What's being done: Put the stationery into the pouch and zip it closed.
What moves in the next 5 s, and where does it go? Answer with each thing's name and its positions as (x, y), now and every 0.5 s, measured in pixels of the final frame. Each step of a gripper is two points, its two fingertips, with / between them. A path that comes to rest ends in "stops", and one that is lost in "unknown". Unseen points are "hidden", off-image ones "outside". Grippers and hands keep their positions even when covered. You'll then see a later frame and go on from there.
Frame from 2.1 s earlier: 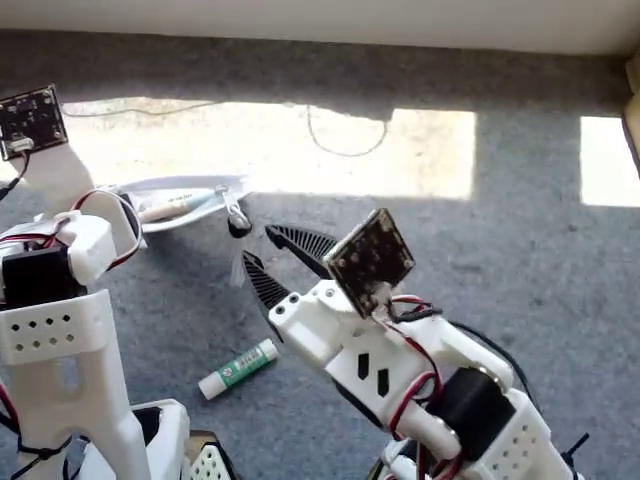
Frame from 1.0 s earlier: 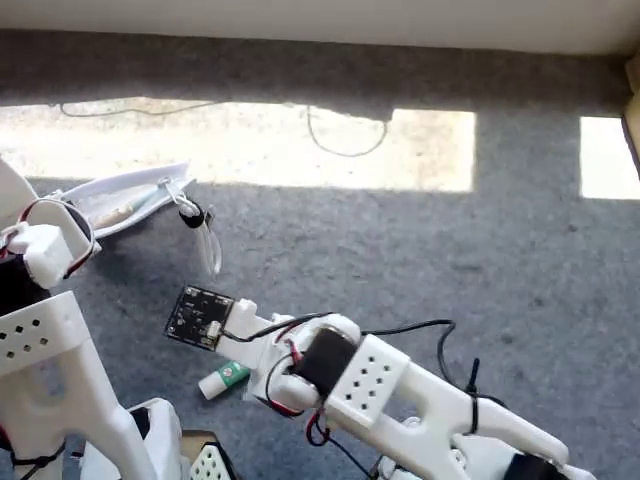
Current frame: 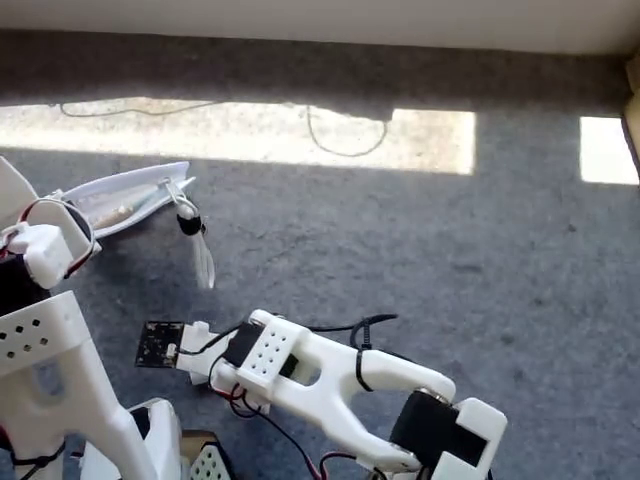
green and white glue stick: hidden hidden (254, 356) (302, 322) (325, 302) (330, 300) hidden (326, 313) (328, 306) (345, 274) (361, 225)
translucent white zipper pouch: (121, 200) (121, 200) (121, 200) (121, 200) (121, 200) (121, 200) (121, 200) (121, 200) (131, 200) (180, 200) (236, 202)
pastel pen: (123, 209) (123, 209) (123, 209) (123, 209) (123, 209) (123, 209) (123, 209) (123, 209) (132, 208) (179, 203) (234, 202)
left gripper: (50, 205)/(62, 210) (50, 205)/(62, 210) (50, 205)/(62, 210) (50, 205)/(62, 210) (50, 205)/(62, 210) (50, 205)/(62, 210) (52, 205)/(64, 210) (52, 205)/(64, 210) (62, 204)/(74, 208) (111, 196)/(123, 201) (166, 194)/(178, 198)
right gripper: (251, 382)/(243, 350) (254, 377)/(253, 346) (258, 372)/(263, 342) (302, 338)/(316, 311) (323, 317)/(341, 292) (315, 310)/(338, 286) (303, 310)/(330, 286) (300, 312)/(326, 289) (304, 303)/(324, 286) (327, 266)/(350, 255) (345, 215)/(371, 209)

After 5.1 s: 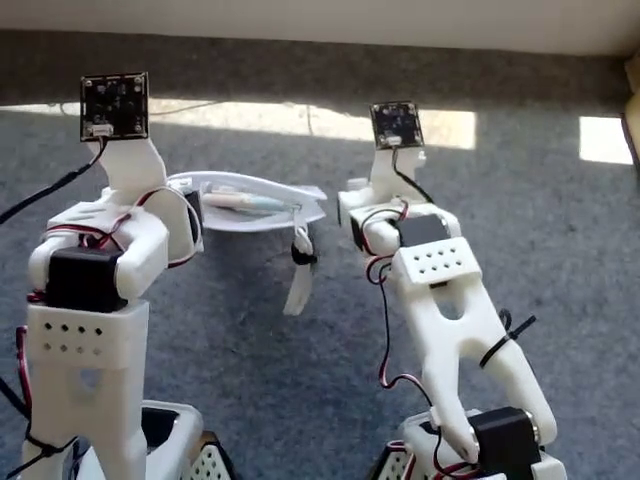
green and white glue stick: (364, 214) (380, 177) (382, 154) (296, 194) (263, 198) (257, 196) (251, 194) (253, 200) (253, 200) (253, 200) (240, 209)
translucent white zipper pouch: (247, 202) (253, 210) (253, 212) (247, 212) stops
pastel pen: (246, 202) (250, 215) stops
right gripper: (348, 204)/(375, 199) (363, 160)/(396, 162) (362, 136)/(400, 136) (271, 186)/(317, 174) (240, 191)/(279, 177) (235, 188)/(272, 177) (230, 186)/(265, 177) (233, 193)/(267, 183) (233, 193)/(267, 183) (233, 193)/(267, 183) (237, 194)/(266, 178)

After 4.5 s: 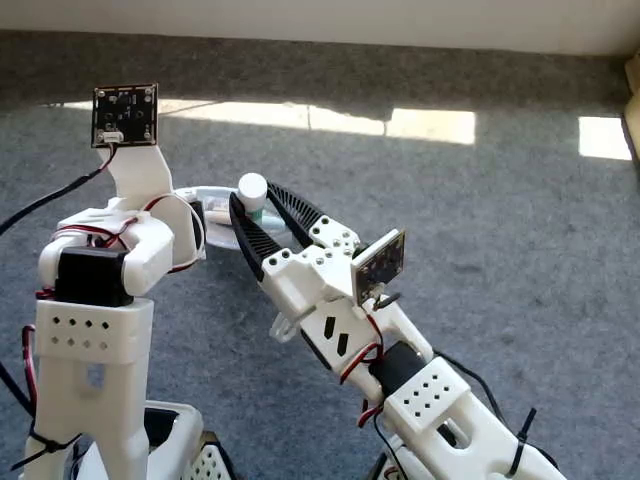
green and white glue stick: (253, 200) (240, 209) (232, 215) stops
right gripper: (233, 193)/(267, 183) (237, 194)/(266, 178) (240, 195)/(265, 175) (245, 204)/(270, 184) (255, 219)/(281, 199) (271, 230)/(298, 211) (298, 242)/(327, 225) (322, 251)/(352, 232) (311, 254)/(344, 232) (300, 256)/(337, 231) (293, 257)/(330, 237)

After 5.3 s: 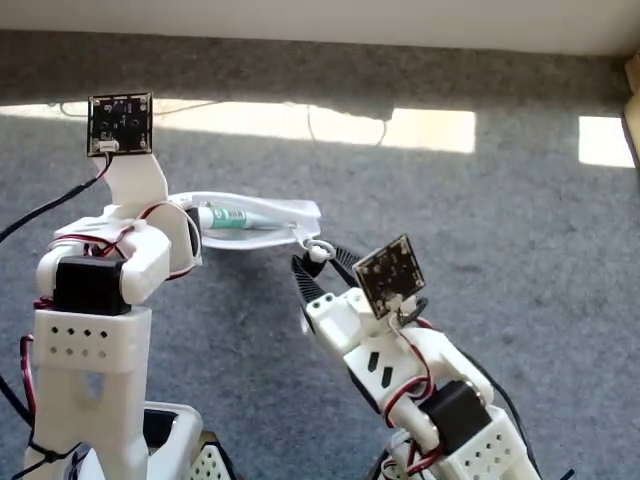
green and white glue stick: (229, 218) (230, 218) (256, 209) (272, 203) hidden (336, 205) (361, 211) (386, 217) (402, 214) (408, 209) (410, 207)
translucent white zipper pouch: (246, 220) (248, 221) (270, 213) (297, 204) (323, 198) (339, 203) (361, 218) (383, 234) (406, 232) (419, 223) (421, 220)
pastel pen: (246, 221) (247, 222) (273, 219) (288, 217) hidden (338, 233) (350, 229) (363, 224) (376, 217) (383, 212) (386, 211)
left gripper: (178, 207)/(190, 211) (180, 207)/(192, 211) (195, 181)/(232, 189) (232, 163)/(288, 177) (283, 162)/(343, 184) (297, 166)/(354, 189) (296, 170)/(354, 193) (294, 174)/(353, 197) (285, 186)/(340, 212) (295, 208)/(342, 243) (318, 219)/(357, 259)
right gripper: (294, 256)/(328, 245) (298, 271)/(329, 261) (294, 285)/(323, 272) (292, 295)/(320, 279) (293, 297)/(321, 281) (295, 295)/(324, 279) (301, 291)/(330, 275) (306, 287)/(336, 272) (336, 270)/(368, 259) (359, 258)/(392, 250) (365, 258)/(400, 251)

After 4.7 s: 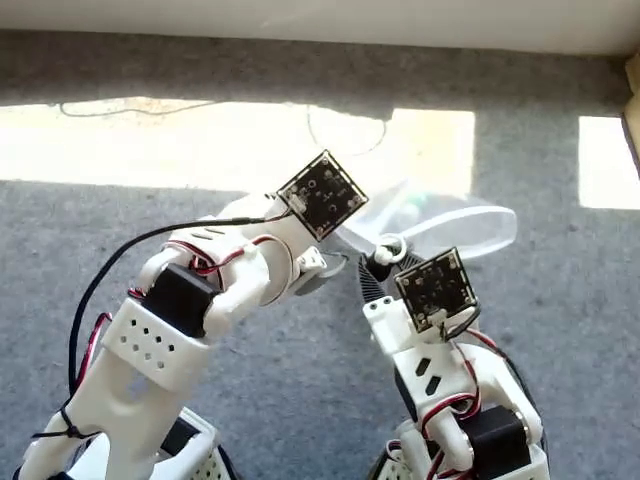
green and white glue stick: (410, 207) (411, 206) (412, 205) (410, 197) (408, 190) hidden hidden hidden hidden hidden hidden
translucent white zipper pouch: (421, 221) (421, 220) (421, 219) (417, 210) (411, 200) (404, 197) (389, 202) (378, 206) (373, 203) (370, 202) (364, 206)
left gripper: (305, 219)/(349, 258) (327, 219)/(362, 259) (349, 219)/(375, 260) (366, 222)/(380, 247) (372, 223)/(378, 230) (365, 221)/(371, 228) (353, 221)/(371, 237) (345, 218)/(375, 241) (344, 220)/(359, 231) (346, 218)/(358, 227) (342, 222)/(353, 233)
right gripper: (362, 256)/(396, 249) (367, 260)/(402, 252) (373, 264)/(408, 255) (376, 265)/(410, 255) (391, 246)/(423, 241) (412, 214)/(444, 216) (404, 214)/(437, 217) (387, 224)/(422, 224) (379, 225)/(415, 224) (390, 213)/(428, 209) (401, 208)/(436, 196)

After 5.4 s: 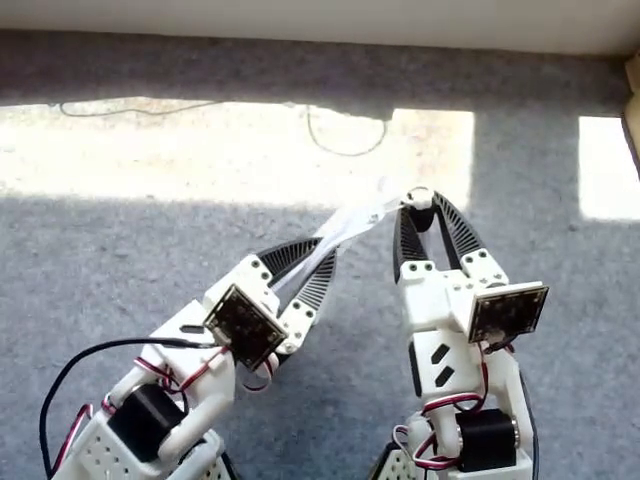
translucent white zipper pouch: (347, 228) (346, 236) (339, 242) (321, 243) (320, 245) (332, 233) (297, 267) stops
left gripper: (324, 238)/(336, 246) (326, 232)/(350, 248) (322, 228)/(349, 259) (306, 232)/(327, 254) (304, 236)/(320, 249) (318, 224)/(334, 238) (279, 263)/(297, 277) (275, 262)/(294, 278) stops
right gripper: (402, 207)/(435, 192) (400, 205)/(432, 194) (358, 242)/(391, 226) (328, 270)/(356, 248) (352, 247)/(378, 231) (374, 222)/(396, 207) (375, 216)/(390, 211) (339, 253)/(366, 232) (304, 290)/(341, 252) (296, 296)/(334, 256) (309, 279)/(329, 257)

